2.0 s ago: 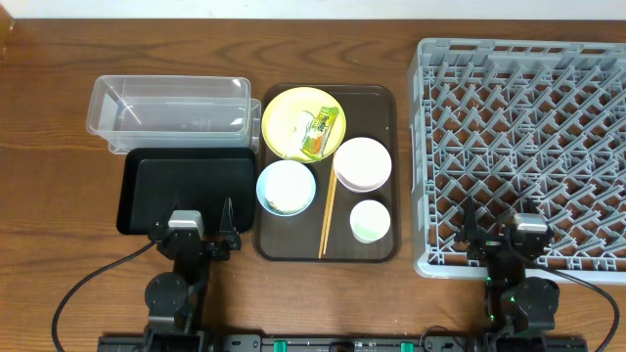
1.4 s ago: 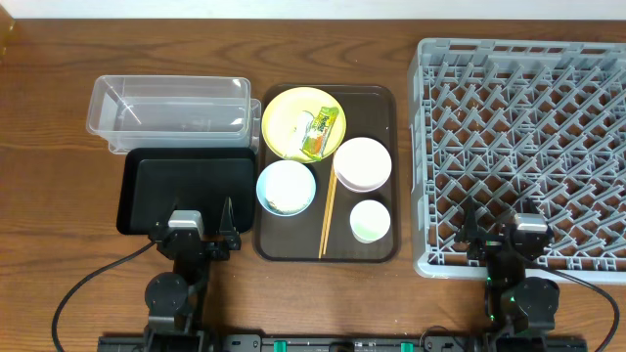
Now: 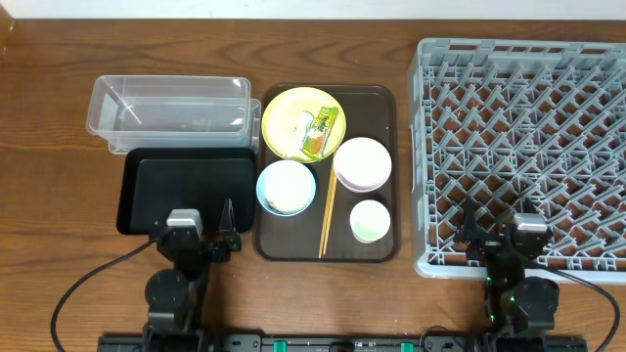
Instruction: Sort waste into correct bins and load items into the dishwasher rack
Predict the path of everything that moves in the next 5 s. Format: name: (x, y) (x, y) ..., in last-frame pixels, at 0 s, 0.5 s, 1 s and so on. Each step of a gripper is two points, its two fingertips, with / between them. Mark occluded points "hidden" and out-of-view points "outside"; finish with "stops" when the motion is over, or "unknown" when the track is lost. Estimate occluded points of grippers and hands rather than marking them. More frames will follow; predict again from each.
crumpled white napkin: (298, 133) (298, 133) (298, 133) (298, 133) (298, 133) (298, 133) (298, 130) (298, 118) hidden (206, 125) (205, 126)
left gripper: (176, 200)/(228, 198) (181, 196)/(230, 194) (196, 201)/(239, 199) (225, 149)/(258, 147) (284, 120)/(308, 124) (286, 127)/(306, 131) (288, 130)/(304, 135) (288, 121)/(301, 125) (236, 113)/(251, 110) (220, 117)/(247, 105) (286, 120)/(308, 124)
right gripper: (469, 198)/(528, 198) (471, 196)/(524, 194) (465, 198)/(509, 198) stops

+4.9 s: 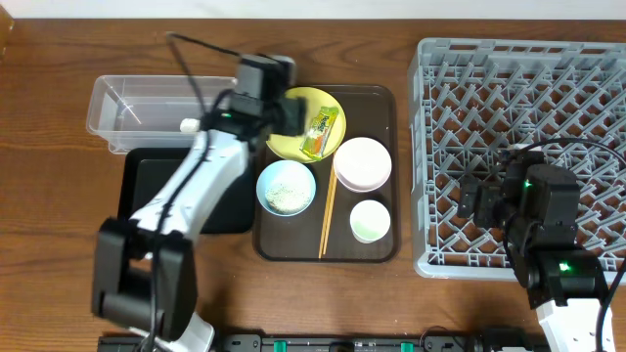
green-yellow snack wrapper: (320, 132) (320, 132) (315, 124) (290, 92) (252, 104) (214, 116) stops
light blue bowl: (286, 188) (286, 188) (286, 188) (286, 188) (286, 188) (286, 188) (286, 188) (286, 188) (283, 186) (276, 183) (248, 177)
rice grains: (287, 196) (287, 196) (287, 196) (287, 196) (287, 196) (287, 196) (287, 196) (287, 196) (284, 194) (277, 191) (245, 185)
left gripper: (281, 117)/(302, 120) (308, 132)/(331, 139) (308, 129)/(318, 133) (279, 106)/(292, 108) (243, 118)/(265, 112) (207, 130)/(238, 116) (296, 165)/(317, 170) (303, 176)/(322, 181) (305, 182)/(323, 187) (299, 180)/(315, 184) (262, 170)/(275, 170)

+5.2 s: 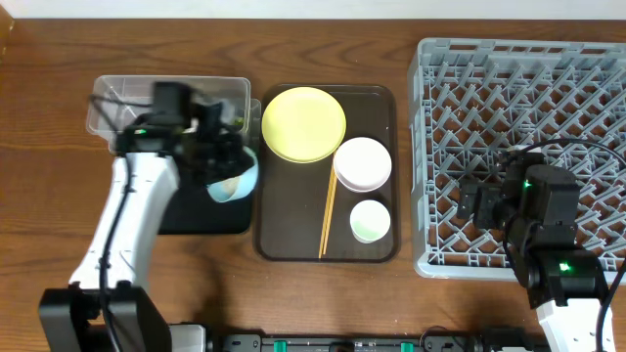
light blue bowl: (231, 173) (224, 178) (220, 172) (222, 172) (224, 167) (244, 173) (264, 179) (282, 190) (294, 195) (299, 192) hidden
rice grains: (226, 182) (213, 196) (211, 198) (215, 197) stops
left gripper: (240, 163)/(250, 161) (222, 169)/(230, 163) (205, 158)/(213, 151) (205, 157)/(213, 150) (209, 155)/(217, 148) (241, 165)/(250, 160) (274, 175)/(283, 171) (298, 190)/(307, 190) (319, 202)/(331, 206) (337, 212)/(355, 216) (343, 220)/(353, 222)

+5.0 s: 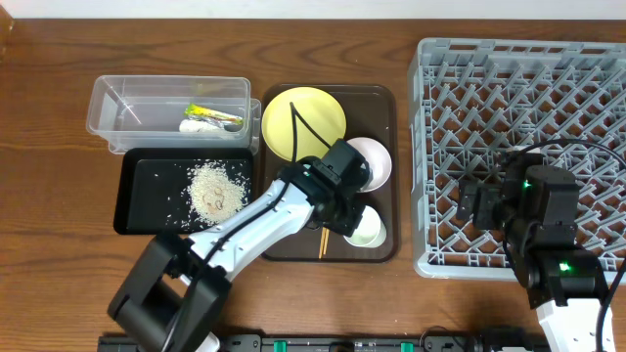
white cup: (364, 227) (368, 201) (374, 175) (379, 159) (381, 162) (380, 160) (410, 154) (475, 166) (510, 179) (508, 182) (507, 185)
left gripper: (344, 221)/(354, 223) (348, 196)/(353, 201) (353, 171)/(354, 179) (358, 156)/(355, 166) (360, 158)/(357, 168) (356, 156)/(352, 170) (309, 155)/(307, 173) (263, 153)/(262, 173) (257, 152)/(256, 173) (257, 154)/(256, 175) (246, 159)/(248, 182)
right gripper: (463, 198)/(507, 198) (435, 193)/(470, 179) (405, 187)/(430, 159) (384, 183)/(402, 146) (379, 183)/(397, 146) (378, 180)/(398, 147) (405, 171)/(423, 140) (467, 180)/(480, 150) (498, 188)/(515, 166) (491, 181)/(517, 173) (468, 160)/(496, 156)

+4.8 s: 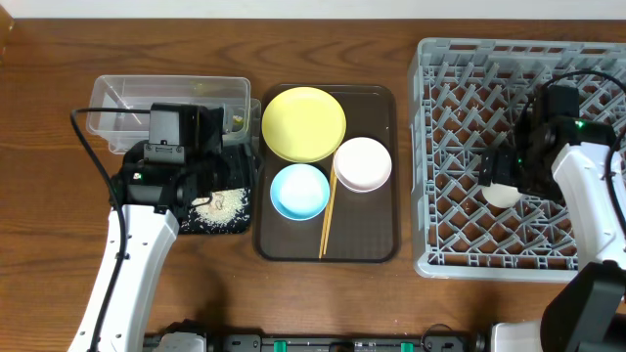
pale pink bowl: (362, 164) (362, 164) (362, 164) (358, 166) (395, 111) (438, 80) (481, 59) (482, 64) (481, 65) (475, 62) (469, 58)
left gripper: (257, 154)/(256, 176) (225, 168)/(233, 194) stops
right gripper: (486, 176)/(518, 178) (431, 129)/(452, 112) (380, 153)/(401, 143) (372, 160)/(386, 155) (410, 120)/(421, 117) (444, 92)/(454, 90) (473, 70)/(483, 68) (476, 73)/(486, 71) (477, 75)/(486, 72) (472, 73)/(482, 70) (468, 71)/(478, 68)

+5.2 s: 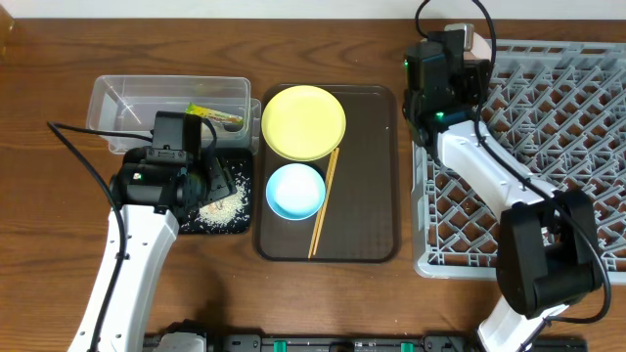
light blue bowl: (295, 192) (295, 192) (295, 192) (295, 192) (295, 192) (295, 192) (295, 192) (302, 199) (378, 116) (495, 57) (546, 51)
pale pink bowl: (467, 57) (478, 56) (471, 61) (455, 73) hidden hidden (443, 93) (443, 93) hidden (443, 93) (443, 93)
wooden chopsticks: (324, 203) (324, 203) (324, 203) (324, 203) (324, 203) (324, 203) (324, 203) (332, 203) (337, 203) stops
left gripper: (225, 168)/(233, 194) (225, 168)/(233, 194) (225, 168)/(233, 194) (225, 168)/(233, 194) (225, 168)/(233, 194) (223, 169)/(231, 195) (212, 175)/(222, 199) stops
right gripper: (467, 70)/(476, 67) (476, 69)/(486, 67) (470, 74)/(480, 72) (451, 86)/(465, 81) (430, 99)/(450, 93) (399, 120)/(423, 114) (329, 173)/(348, 166) (319, 191)/(331, 185) (398, 125)/(409, 122) (492, 74)/(503, 72) (543, 65)/(554, 63)

